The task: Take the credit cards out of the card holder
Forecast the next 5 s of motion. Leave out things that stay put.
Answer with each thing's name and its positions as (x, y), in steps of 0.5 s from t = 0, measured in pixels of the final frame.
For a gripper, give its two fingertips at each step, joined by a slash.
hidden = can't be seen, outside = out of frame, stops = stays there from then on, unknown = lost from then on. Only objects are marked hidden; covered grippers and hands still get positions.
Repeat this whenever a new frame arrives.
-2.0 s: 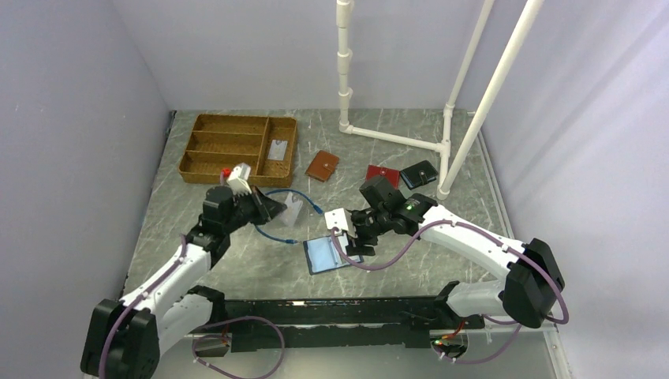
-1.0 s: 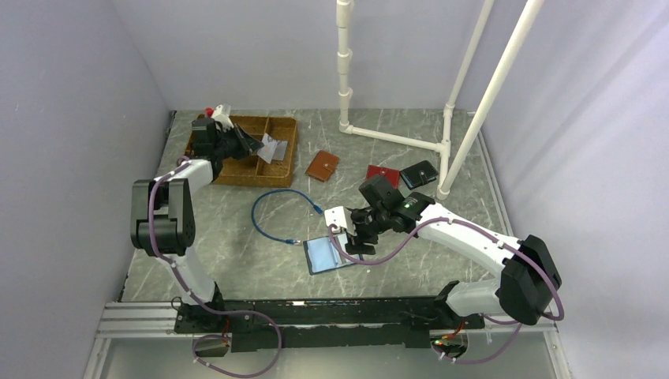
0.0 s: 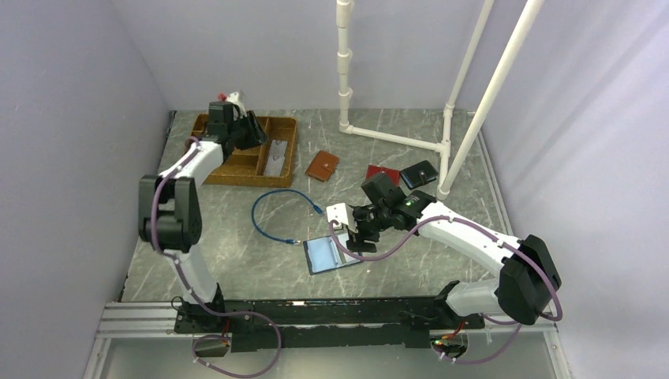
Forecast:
robot's left gripper: (258, 140)/(268, 138) (233, 158)/(253, 146) (269, 201)/(281, 192) (303, 233)/(315, 227) (315, 242)/(328, 237) (318, 241)/(330, 236) (319, 244)/(332, 239) (320, 245)/(333, 239) (321, 247)/(334, 241) (322, 250)/(333, 244) (330, 249)/(338, 245)
robot's right gripper: (350, 250)/(347, 228) (352, 248)/(348, 226) (353, 245)/(351, 225) (351, 239)/(352, 224) stops

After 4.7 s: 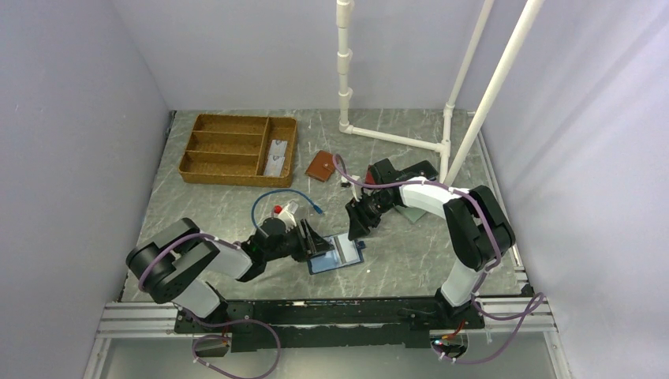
grey card with black stripe: (346, 248) (345, 249) (343, 250) (342, 251) (339, 252) (334, 253) (329, 253) (324, 251) (326, 256) (334, 256) (340, 245)
robot's left gripper: (326, 251)/(333, 246) (328, 251)/(335, 247) (331, 250)/(337, 247) (332, 250)/(332, 250) (331, 250)/(331, 250) (326, 251)/(326, 251) (319, 251)/(319, 251) (313, 246)/(313, 246) (319, 254)/(319, 254) (327, 253)/(327, 253) (322, 244)/(329, 246)
robot's right gripper: (349, 238)/(354, 231) (349, 239)/(352, 234) (348, 239)/(350, 237) (345, 243)/(345, 242) (344, 244)/(346, 242) (344, 245)/(347, 240) (343, 248)/(347, 241) (341, 249)/(342, 239) (343, 245)/(343, 234) (339, 251)/(338, 240) (341, 249)/(341, 249)

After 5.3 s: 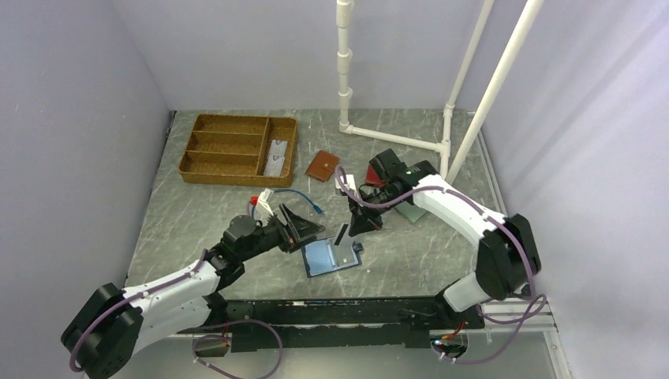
grey card with black stripe: (344, 236) (343, 235) (343, 235) (342, 240) (340, 248) (328, 242) (305, 209) (286, 171) (277, 154) stops
robot's left gripper: (316, 236)/(323, 227) (332, 233)/(334, 215) (346, 229)/(346, 227) (350, 226)/(350, 226) (344, 238)/(344, 238) (337, 237)/(337, 237) (308, 202)/(308, 202) (286, 161)/(286, 161) (276, 147)/(276, 147) (277, 142)/(277, 142) (264, 131)/(269, 131)
robot's right gripper: (349, 234)/(349, 234) (352, 226)/(352, 226) (349, 231)/(349, 230) (352, 247)/(350, 228) (362, 250)/(357, 226) (362, 250)/(357, 226) (361, 249)/(357, 224) (360, 246)/(356, 221) stops

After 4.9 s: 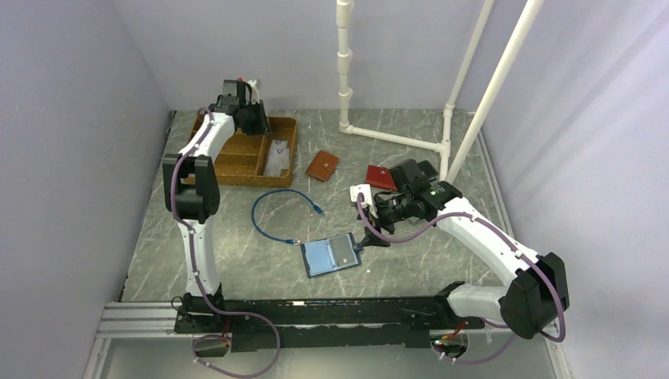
robot's left gripper: (267, 132)/(270, 132) (228, 133)/(256, 129) (254, 182)/(274, 179) (283, 216)/(299, 217) (303, 234)/(321, 236) (307, 236)/(324, 237) (310, 236)/(325, 235) (316, 240)/(330, 239) (322, 246)/(334, 243) (325, 248)/(333, 245) (328, 253)/(333, 251)
robot's right gripper: (360, 244)/(358, 219) (367, 235)/(366, 210) (376, 239)/(376, 207) (379, 243)/(379, 211) (379, 243)/(379, 212) (378, 244)/(378, 214) (375, 247)/(375, 219) (372, 251)/(371, 223) (358, 241)/(361, 225) (352, 238)/(353, 235) (349, 238)/(350, 237)

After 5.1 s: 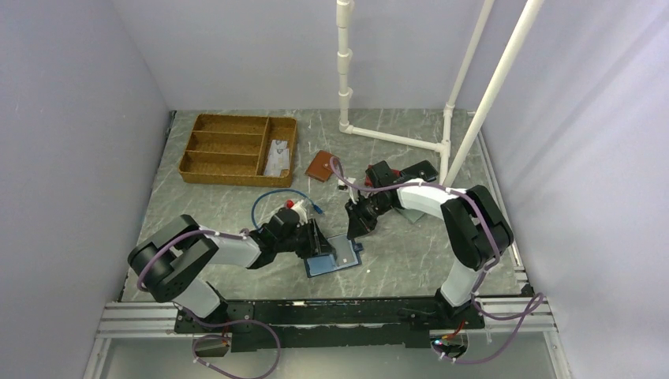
robot's left gripper: (329, 252)/(334, 250) (330, 252)/(332, 252) (330, 252)/(332, 252) (332, 252)/(332, 252) (334, 252)/(334, 252) (333, 252)/(333, 252) (328, 252)/(334, 250) (324, 247)/(336, 241) stops
robot's right gripper: (348, 238)/(348, 236) (346, 239)/(347, 237) (346, 239)/(349, 236) (345, 240)/(348, 236) (343, 241)/(345, 238) (343, 243)/(344, 242) (344, 242)/(344, 242) (343, 243)/(344, 242) (340, 245)/(341, 243) (338, 248)/(339, 245) (337, 250)/(337, 248)

